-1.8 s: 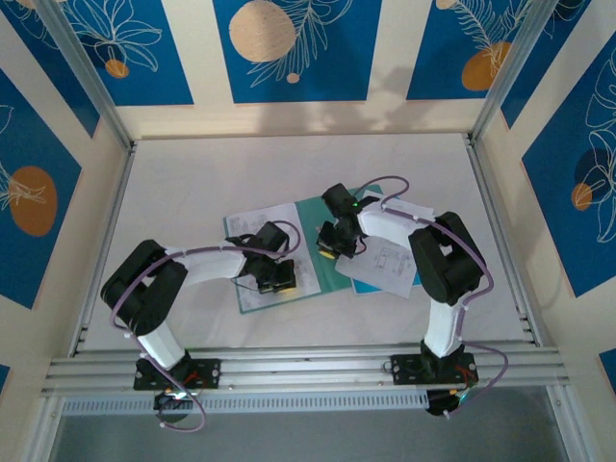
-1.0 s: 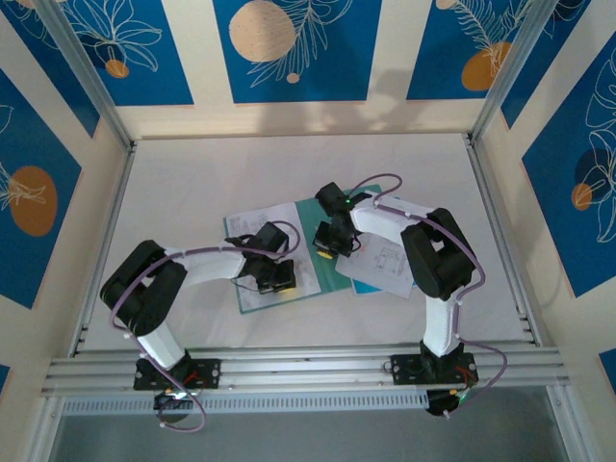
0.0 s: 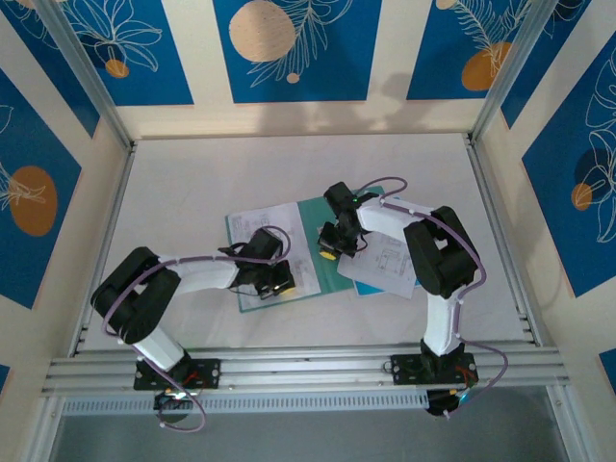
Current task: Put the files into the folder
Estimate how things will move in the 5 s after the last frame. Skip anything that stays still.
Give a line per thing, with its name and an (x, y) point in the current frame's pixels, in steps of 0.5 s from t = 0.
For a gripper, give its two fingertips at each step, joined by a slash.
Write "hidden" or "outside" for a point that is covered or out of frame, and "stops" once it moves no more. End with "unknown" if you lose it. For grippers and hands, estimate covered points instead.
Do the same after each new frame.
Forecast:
white printed sheet with red stamp: (388, 243) (388, 243) (392, 244) (392, 245) (391, 246) (391, 246) (391, 246) (390, 247) (390, 247) (388, 250) (383, 260)
blue booklet: (382, 244) (382, 244) (387, 246) (387, 247) (387, 247) (386, 248) (386, 248) (386, 249) (385, 249) (383, 252) (377, 261)
robot's left gripper: (292, 288)/(292, 288) (291, 289)/(291, 289) (289, 289)/(289, 289) (288, 290)/(288, 290) (287, 290)/(287, 290) (287, 290)/(287, 290) (287, 290)/(287, 290) (287, 290)/(287, 290) (287, 290)/(287, 290) (284, 290)/(284, 290) (271, 283)/(271, 283)
robot's right gripper: (327, 255)/(328, 255) (328, 255)/(329, 256) (333, 252)/(334, 252) (341, 229)/(346, 230) (326, 229)/(345, 246) (313, 233)/(329, 252) (309, 216)/(323, 234) (309, 206)/(321, 223) (310, 204)/(322, 220) (313, 186)/(326, 202) (371, 216)/(384, 231)

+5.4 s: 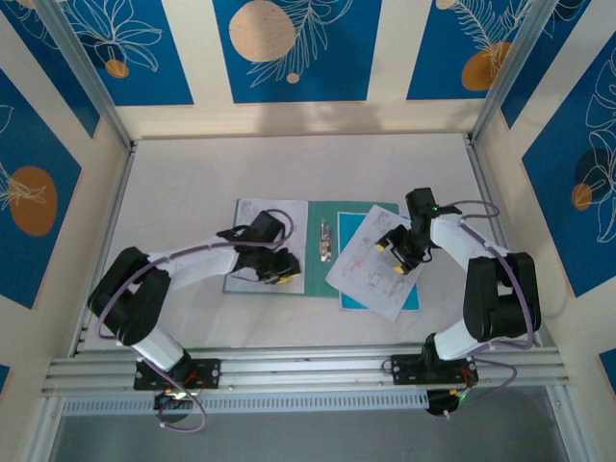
white printed sheet with red stamp: (383, 260) (383, 260) (383, 260) (383, 259) (384, 257) (381, 257) (377, 255) (372, 253) (373, 251) (384, 250) (391, 249)
blue booklet: (377, 261) (377, 261) (377, 260) (377, 259) (376, 258) (374, 258) (369, 256) (366, 252) stops
robot's left gripper: (291, 277)/(298, 274) (338, 303)/(348, 300) (345, 309)/(346, 309) (344, 307)/(344, 307) (341, 305)/(341, 305) (338, 303)/(338, 303) (333, 299)/(333, 299) (329, 295)/(329, 295) stops
robot's right gripper: (382, 250)/(396, 266) (389, 251)/(404, 265) (382, 254)/(395, 268) (352, 268)/(364, 281) (369, 276)/(383, 287) (361, 258)/(376, 268) (355, 255)/(371, 265) (353, 254)/(367, 264) (336, 266)/(349, 277) (363, 273)/(377, 283) (362, 248)/(375, 257)

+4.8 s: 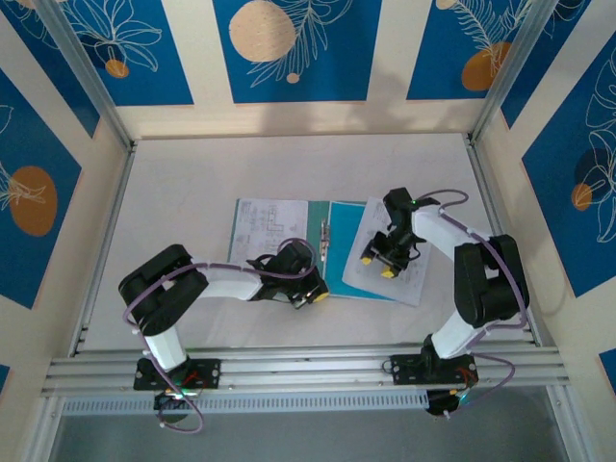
white printed sheet with red stamp: (391, 249) (388, 250) (378, 255) (372, 255) (373, 257) (373, 257) (373, 257) (369, 254) (366, 252) stops
robot's right gripper: (367, 263)/(382, 273) (355, 255)/(368, 264) (347, 264)/(360, 271) (337, 262)/(350, 267) (340, 266)/(354, 271) (341, 263)/(355, 268) (382, 234)/(393, 245) (373, 228)/(385, 237) (367, 225)/(380, 234) (364, 225)/(378, 231) (362, 226)/(376, 231)

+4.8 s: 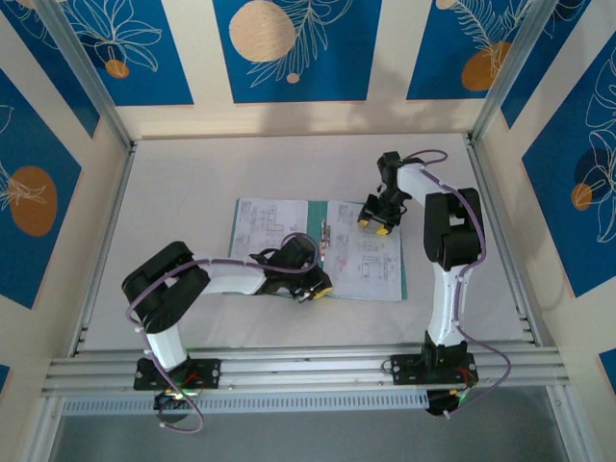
robot's left gripper: (326, 290)/(329, 287) (328, 289)/(328, 288) (328, 289)/(328, 289) (329, 288)/(329, 288) (327, 288)/(329, 286) (311, 288)/(321, 280) (289, 275)/(289, 275) (288, 283)/(288, 283) stops
robot's right gripper: (363, 226)/(376, 231) (361, 224)/(374, 230) (359, 224)/(373, 229) (355, 215)/(373, 222) (354, 209)/(372, 218) (348, 206)/(360, 211) (327, 203)/(327, 204) (324, 214)/(324, 214) (324, 215)/(325, 215) (322, 215)/(323, 215) (327, 224)/(328, 224)

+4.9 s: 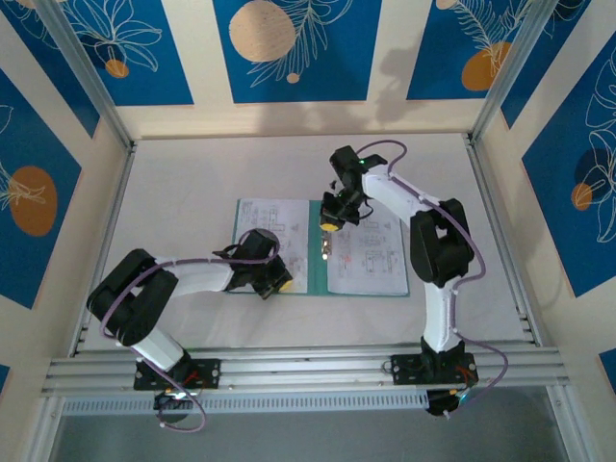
green folder with metal clip: (319, 247) (327, 244) (335, 240) stops
white printed sheet with red stamp: (367, 246) (375, 235) (382, 225) stops
white sheet with diagrams: (272, 245) (283, 248) (294, 251) stops
robot's left gripper: (290, 282)/(290, 282) (299, 283)/(299, 283) (326, 281)/(326, 281) (335, 281)/(335, 281) stops
robot's right gripper: (325, 227)/(325, 227) (356, 224)/(361, 228) (375, 237)/(383, 252) (364, 230)/(370, 246) (348, 221)/(352, 230) (347, 222)/(349, 228) (346, 225)/(349, 229) (347, 225)/(349, 229) (350, 229)/(350, 230) (355, 236)/(355, 236) (355, 243)/(356, 243)

